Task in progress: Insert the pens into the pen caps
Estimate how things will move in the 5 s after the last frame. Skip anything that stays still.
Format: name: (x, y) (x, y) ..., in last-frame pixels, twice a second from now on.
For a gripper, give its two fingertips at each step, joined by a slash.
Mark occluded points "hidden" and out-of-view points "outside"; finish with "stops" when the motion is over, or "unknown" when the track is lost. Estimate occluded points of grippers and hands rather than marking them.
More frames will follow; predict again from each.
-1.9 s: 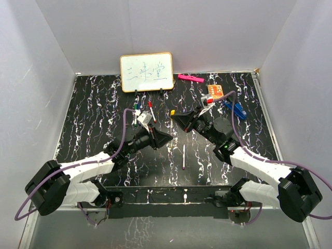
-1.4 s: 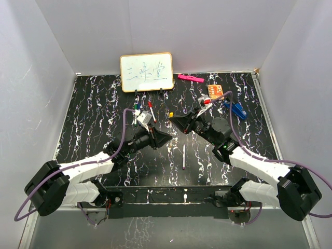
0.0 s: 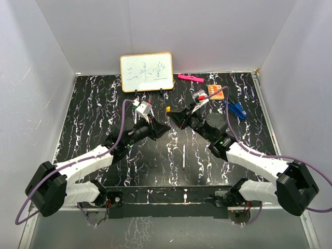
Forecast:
white pen with yellow tip: (169, 125) (167, 122) (164, 119) (158, 116) (151, 113) (149, 114) (147, 115) (146, 117) stops
yellow pen cap: (168, 110) (164, 107) (161, 104) (155, 101) (148, 99) hidden hidden hidden hidden hidden hidden
robot's left gripper: (169, 125)/(169, 125) (167, 125)/(168, 125) (166, 122)/(166, 123) (160, 118)/(160, 119) (149, 113)/(149, 113) (147, 118)/(147, 118) (147, 117)/(147, 117) (146, 118)/(147, 118) (145, 116)/(147, 116) (145, 113)/(147, 113) (155, 124)/(157, 125)
robot's right gripper: (168, 113)/(168, 113) (165, 114)/(165, 114) (164, 110)/(165, 110) (164, 117)/(176, 112) (171, 120)/(189, 119) (174, 120)/(192, 119) (174, 119)/(192, 119) (174, 119)/(192, 119) (175, 119)/(193, 119) (179, 115)/(198, 116) (190, 114)/(209, 117)

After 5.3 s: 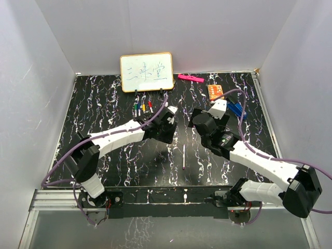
white pen with purple tip: (184, 157) (184, 157) (184, 157) (182, 156) (171, 152) (167, 150) (164, 149) (164, 149) (164, 149) (158, 145) (159, 140)
robot's left gripper: (166, 138)/(171, 140) (174, 151)/(181, 154) (179, 153)/(187, 157) (177, 154)/(184, 158) (166, 153)/(170, 155) (163, 151)/(166, 153) (162, 151)/(165, 153) (162, 152)/(163, 152) (163, 150)/(163, 150) (157, 147)/(157, 147) (159, 144)/(159, 144)
robot's right gripper: (196, 116)/(214, 121) (214, 110)/(231, 120) (213, 110)/(230, 120) (211, 110)/(228, 120) (211, 111)/(228, 120) (211, 111)/(227, 120) (211, 112)/(227, 121) (213, 111)/(226, 119) (211, 113)/(226, 119) (203, 118)/(216, 120) (198, 121)/(206, 121)

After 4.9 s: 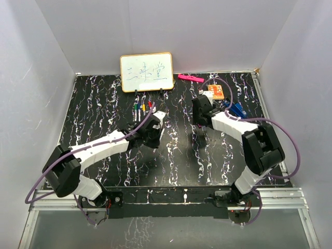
robot's right gripper: (199, 121)/(207, 121) (195, 125)/(203, 124) (194, 124)/(203, 123) (194, 120)/(209, 119) (197, 118)/(213, 118) (195, 119)/(212, 118) (189, 114)/(202, 112) (192, 126)/(202, 124) (195, 125)/(203, 123) (195, 124)/(201, 123) (198, 124)/(200, 123)

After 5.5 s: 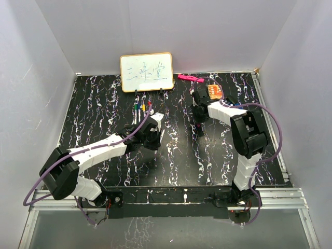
white pen with purple tip: (160, 142) (162, 140) (165, 138) (171, 135) (177, 129) (177, 129) (176, 129) stops
purple pen cap: (198, 123) (193, 119) (185, 112) (181, 107) (177, 107) (177, 105) (178, 105) (177, 106) (176, 108) (176, 110) (175, 112)
robot's left gripper: (160, 145)/(160, 145) (160, 143)/(161, 143) (166, 140)/(166, 140) (172, 139)/(172, 139) (178, 132)/(178, 132) (178, 132)/(178, 132) (177, 132)/(177, 132) (177, 132)/(177, 132) (176, 132)/(177, 132) (176, 131)/(176, 132) (176, 129)/(177, 129)
robot's right gripper: (196, 123)/(197, 123) (195, 123)/(196, 123) (181, 106)/(182, 106) (181, 105)/(181, 105) (177, 107)/(177, 106) (178, 104)/(178, 104) (178, 105)/(179, 104) (177, 106)/(178, 105) (177, 108)/(177, 107) (176, 110)/(176, 110) (174, 113)/(175, 113)

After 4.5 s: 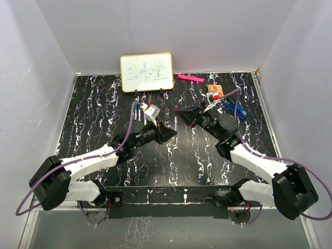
white pen with purple tip: (175, 128) (175, 126) (173, 124) (171, 122) (163, 122) (155, 117) (151, 114) stops
purple pen cap: (176, 110) (175, 112) (173, 111) (171, 109) (163, 109) hidden hidden hidden hidden hidden (147, 107)
robot's left gripper: (176, 131)/(176, 131) (176, 128)/(177, 129) (174, 126)/(174, 126) (170, 123)/(170, 123) (164, 118)/(165, 118) (154, 116)/(154, 116) (151, 116)/(151, 115) (150, 114)/(150, 114) (148, 117)/(150, 117) (148, 116)/(150, 115) (144, 102)/(146, 101)
robot's right gripper: (176, 110)/(176, 110) (174, 113)/(175, 113) (173, 113)/(174, 113) (170, 112)/(170, 112) (167, 112)/(171, 111) (179, 105)/(184, 103) (180, 110)/(186, 109) (181, 112)/(186, 111) (181, 112)/(186, 111) (180, 112)/(186, 111) (187, 110)/(192, 109)

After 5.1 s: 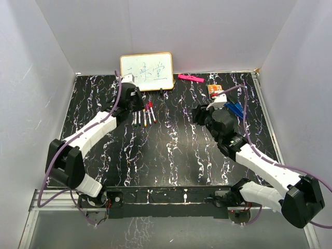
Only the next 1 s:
robot's left gripper: (140, 103)/(142, 102) (108, 103)/(115, 100) (96, 113)/(104, 109)
robot's right gripper: (193, 108)/(199, 108) (230, 104)/(236, 107) (239, 108)/(246, 112)

